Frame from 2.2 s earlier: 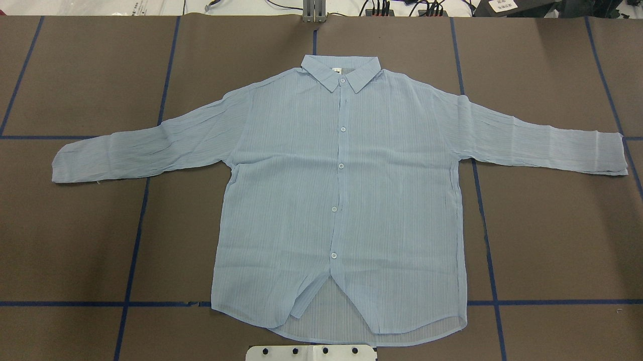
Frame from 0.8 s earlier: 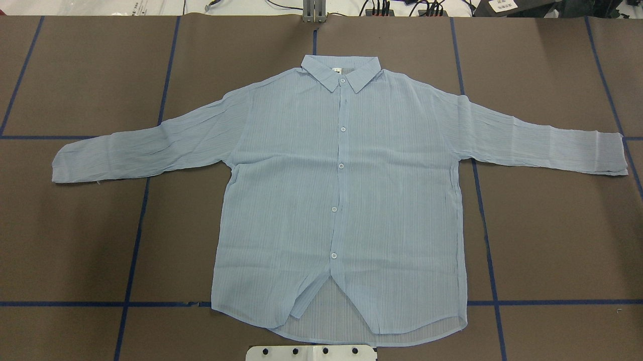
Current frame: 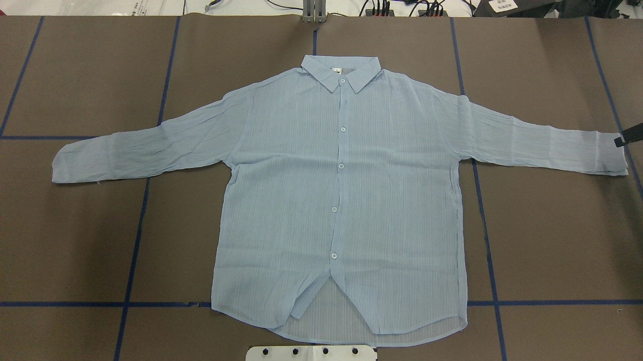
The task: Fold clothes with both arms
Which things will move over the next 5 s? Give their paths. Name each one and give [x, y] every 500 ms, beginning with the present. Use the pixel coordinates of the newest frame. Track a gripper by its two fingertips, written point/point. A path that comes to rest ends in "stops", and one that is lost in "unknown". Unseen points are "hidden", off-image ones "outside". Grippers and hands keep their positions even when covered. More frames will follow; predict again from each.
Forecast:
light blue button-up shirt: [340, 196] [340, 196] [340, 196] [340, 196] [340, 196] [340, 196] [334, 195] [325, 195] [320, 197] [315, 199] [314, 200]
robot's right gripper: [618, 144]/outside [613, 151]/[642, 148] [611, 155]/[635, 153] [610, 153]/[625, 151] [612, 151]/[617, 150] [604, 135]/[604, 135] [564, 100]/[564, 100] [462, 72]/[462, 72] [367, 67]/[368, 67] [306, 90]/[306, 90] [266, 107]/[271, 107]

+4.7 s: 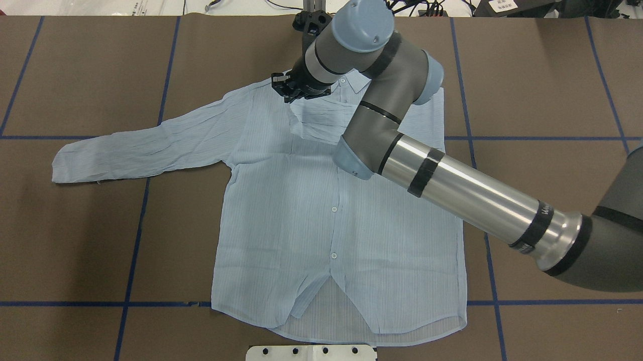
robot's left gripper: outside outside outside outside [13, 145]/[46, 146] [46, 152]/[75, 154] [46, 156]/[73, 158] [47, 157]/[70, 159] [48, 157]/[69, 158] [55, 159]/[68, 159] [63, 158]/[65, 158]
robot's right gripper: [288, 98]/[289, 98] [250, 113]/[264, 114] [237, 117]/[275, 118] [294, 117]/[332, 114] [376, 113]/[412, 106] [409, 114]/[444, 106] [411, 114]/[446, 107] [411, 114]/[446, 106] stops

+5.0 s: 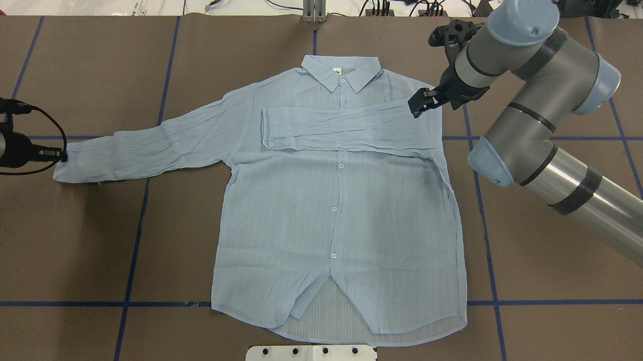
light blue button-up shirt: [314, 200] [314, 200] [322, 201] [331, 202] [339, 204] stops
robot's left gripper: [63, 158]/[65, 158] [70, 152]/[70, 152] [121, 121]/[121, 121] [216, 92]/[217, 92] [273, 63]/[274, 63] [315, 67]/[315, 67] [360, 101]/[361, 101] [395, 107]/[395, 107] [402, 115]/[404, 113] [385, 128]/[418, 108] [328, 148]/[362, 131]
robot's right gripper: [416, 115]/[451, 107] [426, 113]/[461, 106] [470, 117]/[505, 109] [529, 134]/[563, 127] [547, 143]/[581, 136] [550, 142]/[583, 136] [551, 141]/[584, 136] [548, 142]/[580, 139] [540, 139]/[572, 137] [528, 135]/[559, 134] [475, 157]/[509, 159]

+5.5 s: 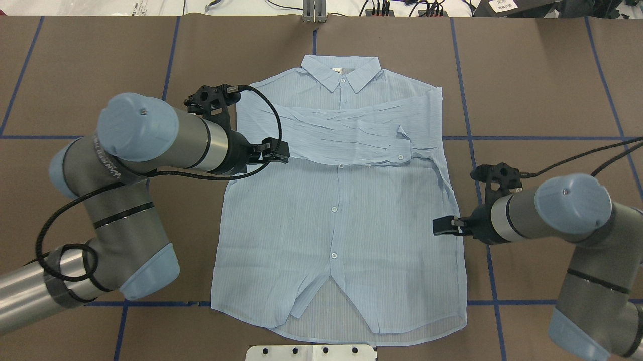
robot's left gripper: [249, 167]/[287, 158] [230, 171]/[269, 163] [228, 173]/[268, 166] [228, 174]/[268, 167] [229, 175]/[268, 168] [222, 180]/[261, 172] [207, 231]/[246, 223] [203, 276]/[241, 268] [208, 287]/[236, 280] [208, 289]/[232, 284] [211, 297]/[231, 292]
robot's right gripper: [436, 230]/[472, 233] [440, 281]/[478, 283] [435, 303]/[473, 306] [443, 306]/[468, 308] [457, 308]/[463, 308] [457, 308]/[458, 308] [454, 305]/[454, 305] [452, 300]/[452, 300] stops

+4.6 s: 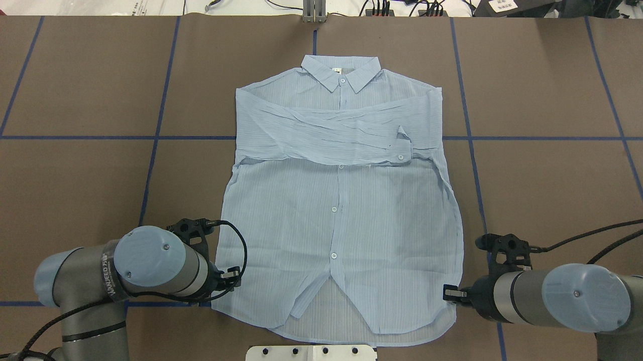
light blue button-up shirt: [340, 204] [340, 204] [340, 204] [339, 203] [339, 200] [339, 191] [340, 179] [340, 167] [340, 147] [341, 137] [341, 132]
robot's left gripper: [208, 291]/[232, 285] [211, 297]/[231, 293] [219, 295]/[226, 294] [216, 295]/[216, 295] [211, 292]/[211, 292] [208, 276]/[208, 276] [205, 262]/[205, 262] [214, 224]/[214, 224] [212, 157]/[212, 157] [231, 107]/[231, 107] [235, 80]/[235, 80]
robot's right gripper: [451, 298]/[451, 298] [452, 296]/[452, 296] [454, 293]/[454, 293] [459, 283]/[459, 283] [464, 271]/[464, 271] [471, 254]/[472, 254] [480, 238]/[480, 238] [467, 196]/[467, 196] [462, 133]/[462, 133] [459, 102]/[460, 102] [454, 86]/[454, 87]

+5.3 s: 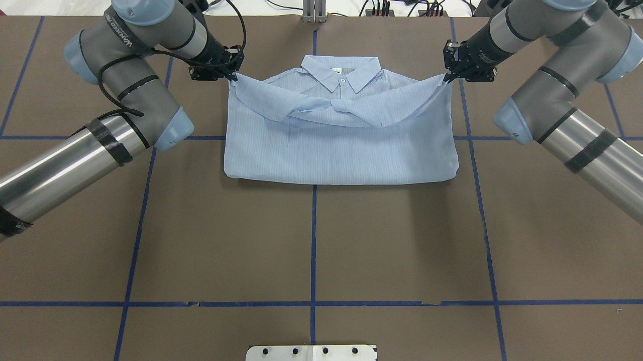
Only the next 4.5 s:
light blue button-up shirt: [341, 128] [340, 128] [340, 128] [340, 128] [340, 128] [339, 128] [362, 148] [396, 178] [440, 248] [442, 263]
robot's left gripper: [234, 78]/[234, 78] [229, 81]/[237, 78] [218, 81]/[248, 68] [217, 80]/[249, 66] [218, 81]/[250, 65] [215, 83]/[247, 67] [212, 84]/[243, 69] [204, 92]/[236, 75] [217, 103]/[248, 85] [234, 119]/[266, 102]
robot's right gripper: [446, 80]/[446, 80] [439, 75]/[440, 76] [426, 85]/[453, 98] [431, 137]/[463, 148] [435, 159]/[466, 169] [440, 166]/[449, 169] [453, 179]/[453, 179] [506, 247]/[507, 247] [532, 360]/[532, 360] outside

